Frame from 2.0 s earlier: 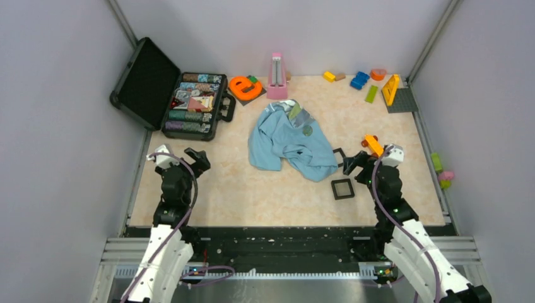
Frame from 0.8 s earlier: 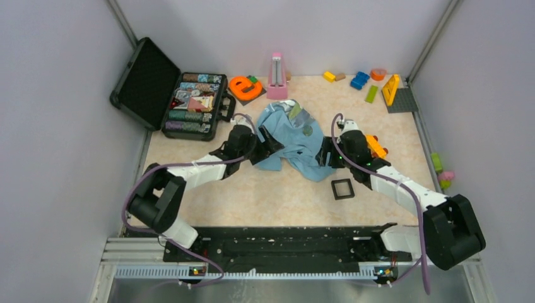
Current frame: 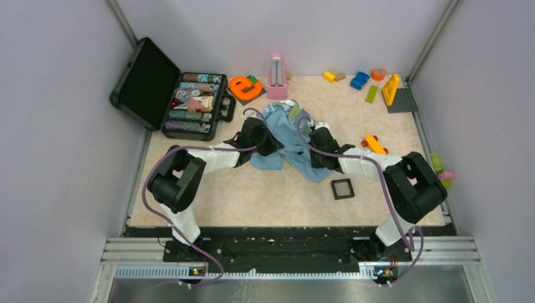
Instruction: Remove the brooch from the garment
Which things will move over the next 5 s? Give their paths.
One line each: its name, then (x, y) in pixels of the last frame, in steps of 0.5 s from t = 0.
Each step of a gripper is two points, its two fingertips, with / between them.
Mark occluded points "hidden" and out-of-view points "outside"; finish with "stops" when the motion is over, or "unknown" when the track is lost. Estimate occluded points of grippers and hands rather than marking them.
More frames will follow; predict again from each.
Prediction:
light blue T-shirt: (289, 141) (284, 124) (281, 88) (265, 105) (267, 126) (267, 116) (267, 129) (267, 147) (267, 148) (271, 153) (265, 159)
small round brooch: (306, 131) hidden hidden hidden hidden hidden hidden (260, 174) (263, 175) (268, 181) (248, 187)
robot's left gripper: (282, 146)/(283, 146) (282, 87)/(282, 87) (253, 25)/(253, 25) (214, 37)/(214, 37) (247, 31)/(247, 31) (239, 69)/(239, 69) (232, 170)/(233, 170) (206, 191)/(220, 179) (203, 180)/(218, 170) (215, 177)/(215, 177) (198, 166)/(198, 166)
robot's right gripper: (313, 161)/(315, 161) (319, 109)/(319, 109) (315, 45)/(315, 45) (307, 54)/(307, 53) (316, 30)/(316, 30) (296, 101)/(296, 101) (281, 200)/(282, 199) (272, 179)/(288, 173) (284, 176)/(295, 173) (310, 198)/(311, 198) (288, 192)/(306, 188)

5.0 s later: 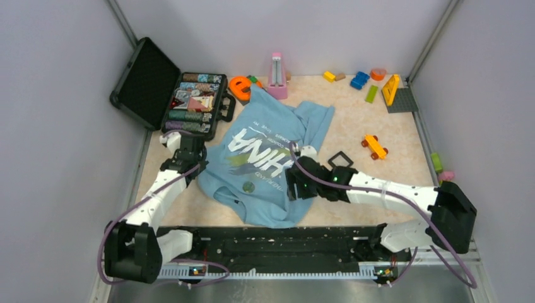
small round brooch: (248, 187) (244, 184) (242, 177) (239, 178) (240, 178) (240, 176) (252, 161) (252, 161) hidden hidden hidden
robot's left gripper: (198, 166)/(198, 166) (195, 160)/(195, 160) (198, 144)/(198, 144) (197, 151)/(203, 147) (217, 172)/(222, 169) (223, 179)/(227, 177) (233, 182)/(235, 181) (238, 171)/(241, 170) (240, 166)/(256, 168) (244, 161)/(260, 163) (245, 159)/(260, 161)
robot's right gripper: (289, 193)/(306, 189) (283, 184)/(290, 182) (297, 207)/(300, 207) (279, 187)/(290, 181) (245, 180)/(252, 173) (246, 178)/(247, 177) (260, 161)/(262, 160) (264, 160)/(269, 158) (274, 168)/(277, 166) (277, 171)/(280, 170) (279, 168)/(281, 168)

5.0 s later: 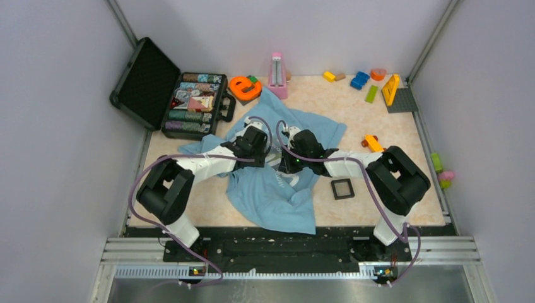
light blue T-shirt: (274, 162) (274, 162) (274, 161) (275, 161) (275, 161) (275, 161) (275, 161) (278, 160) (282, 154) stops
small round brooch: hidden hidden hidden hidden (245, 166) (244, 166) (246, 165) (267, 151) (277, 130) (276, 120) (275, 127)
robot's left gripper: (245, 159)/(260, 161) (247, 161)/(259, 162) (247, 157)/(257, 158) (254, 161)/(263, 162) (239, 170)/(250, 172) (239, 170)/(249, 172) (242, 169)/(252, 171) (264, 156)/(272, 157) (278, 123)/(279, 123) (279, 119)/(278, 119) (278, 127)/(277, 126)
robot's right gripper: (279, 169)/(281, 168) (279, 167)/(281, 167) (279, 164)/(280, 163) (275, 166)/(279, 160) (257, 185)/(258, 175) (243, 180)/(244, 173) (243, 181)/(243, 173) (280, 165)/(288, 152) (286, 150)/(296, 140) (279, 136)/(287, 123) (277, 142)/(287, 119)

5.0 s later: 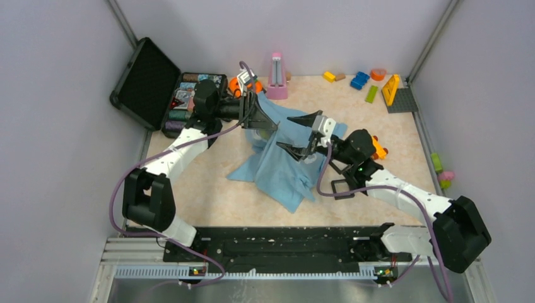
small round brooch: (275, 127) (275, 131) (273, 130) (273, 132) (278, 143) (279, 147) (278, 150) (271, 151) (262, 132) (267, 134) (267, 136)
robot's left gripper: (278, 127)/(277, 127) (278, 129)/(277, 129) (277, 130)/(276, 129) (268, 123)/(271, 124) (272, 143)/(278, 144) (276, 148)/(280, 148) (279, 149)/(279, 149) (272, 152)/(272, 152) (259, 133)/(259, 133) (264, 133)/(264, 133) (265, 136)/(265, 136)
robot's right gripper: (276, 142)/(286, 119) (268, 139)/(276, 121) (269, 135)/(274, 123) (269, 146)/(273, 135) (275, 153)/(280, 143) (276, 155)/(280, 146) (273, 158)/(281, 140) (281, 147)/(291, 139) (284, 143)/(289, 133) (272, 140)/(274, 135) (271, 139)/(271, 135)

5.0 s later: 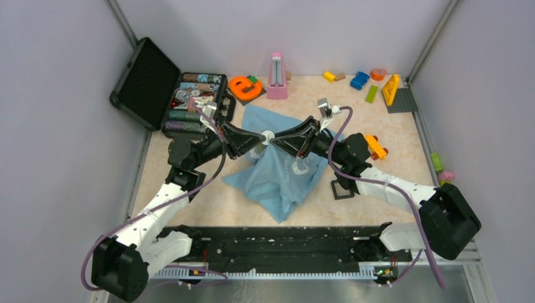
small round brooch: (267, 136) (267, 138) (267, 139) (267, 139) (266, 138) (264, 136) (262, 137) (262, 140) (271, 148) (267, 141) (269, 140)
robot's left gripper: (265, 136)/(265, 136) (264, 138)/(264, 138) (265, 138)/(265, 138) (265, 139)/(265, 139) (264, 138)/(264, 138) (263, 136)/(263, 136) (261, 138)/(261, 138) (261, 140)/(261, 140) (268, 147)/(268, 147) (264, 140)/(264, 140) (266, 140)/(266, 140)
robot's right gripper: (270, 139)/(271, 136) (270, 139)/(270, 137) (269, 140)/(269, 138) (268, 141)/(269, 136) (268, 139)/(268, 139) (265, 137)/(265, 136) (262, 139)/(263, 139) (261, 143)/(262, 141) (270, 152)/(272, 145) (277, 165)/(278, 149) (277, 151)/(279, 144)

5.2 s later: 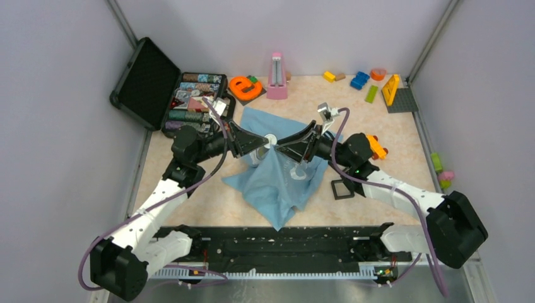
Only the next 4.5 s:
small round brooch: (270, 140) (271, 142) (271, 143) (270, 146) (270, 149) (270, 151) (270, 152) (270, 150) (270, 148) (268, 146)
robot's left gripper: (268, 139)/(268, 139) (268, 140)/(268, 140) (269, 142)/(269, 142) (269, 145)/(269, 146) (269, 148)/(269, 149) (268, 149)/(268, 150) (267, 151)/(267, 151) (267, 149)/(267, 149) (267, 146)/(267, 146) (266, 144)/(266, 144)
robot's right gripper: (276, 146)/(277, 141) (275, 143)/(275, 142) (273, 147)/(273, 144) (273, 148)/(273, 148) (272, 152)/(272, 152) (272, 152)/(272, 152) (272, 152)/(272, 152) (273, 151)/(272, 147) stops

